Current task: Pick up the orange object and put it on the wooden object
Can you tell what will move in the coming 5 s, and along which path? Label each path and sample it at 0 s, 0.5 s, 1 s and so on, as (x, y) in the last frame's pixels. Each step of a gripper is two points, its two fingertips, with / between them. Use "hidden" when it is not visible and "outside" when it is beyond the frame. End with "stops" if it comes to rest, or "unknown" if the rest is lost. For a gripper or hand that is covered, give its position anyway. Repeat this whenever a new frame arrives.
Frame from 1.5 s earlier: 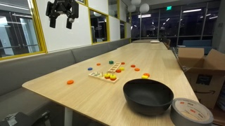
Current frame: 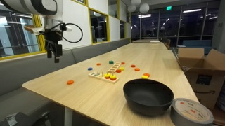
gripper: (57, 62)/(50, 58) (65, 68)/(61, 63) (71, 75)/(67, 71) (71, 80)/(68, 76) (72, 83)/(69, 78) (72, 85)/(69, 80) (72, 85)/(70, 79) (73, 85)/(72, 78) (75, 85)/(75, 78) (74, 85)/(73, 79) (69, 85)/(67, 80)

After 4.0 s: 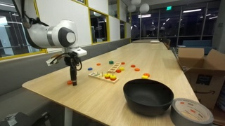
orange ring disc: (70, 82) (70, 82) (70, 82) (70, 82) (70, 83) (70, 82) (72, 80) (74, 75) (77, 69) (80, 65) (83, 63)
gripper: (75, 85)/(75, 78) (74, 85)/(73, 79) (69, 85)/(67, 80) (70, 85)/(67, 80) (71, 85)/(68, 81) (70, 83)/(69, 81) (72, 83)/(70, 81) (75, 77)/(73, 75) (78, 68)/(76, 66) (82, 64)/(80, 62) (84, 65)/(82, 63)

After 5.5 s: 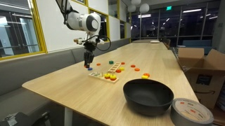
orange ring disc: (87, 66) (89, 68) (92, 68) (96, 69) (98, 68) (98, 67) (93, 66) (91, 67) (90, 68) stops
gripper: (88, 68)/(86, 67) (90, 70)/(88, 68) (93, 70)/(91, 68) (96, 70)/(96, 68) (98, 71)/(98, 68) (98, 68)/(98, 66) (92, 68)/(92, 66) (90, 69)/(90, 67) (89, 70)/(89, 68) (90, 72)/(90, 70) (90, 72)/(90, 70)

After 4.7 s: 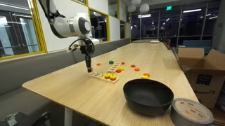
gripper: (90, 72)/(90, 70) (91, 72)/(91, 70) (92, 73)/(92, 71) (93, 72)/(93, 71) (93, 73)/(93, 71) (93, 73)/(93, 71) (93, 73)/(93, 71) (92, 73)/(92, 71) (92, 73)/(92, 71) (91, 76)/(91, 74) (90, 77)/(90, 74)

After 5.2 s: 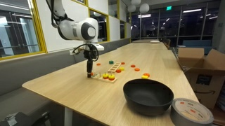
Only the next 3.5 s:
gripper: (89, 77)/(90, 73) (88, 72)/(88, 67) (86, 66)/(83, 62) (90, 51)/(79, 51) (96, 35)/(78, 40) (95, 41)/(74, 42) (94, 43)/(73, 43) (94, 43)/(73, 43)

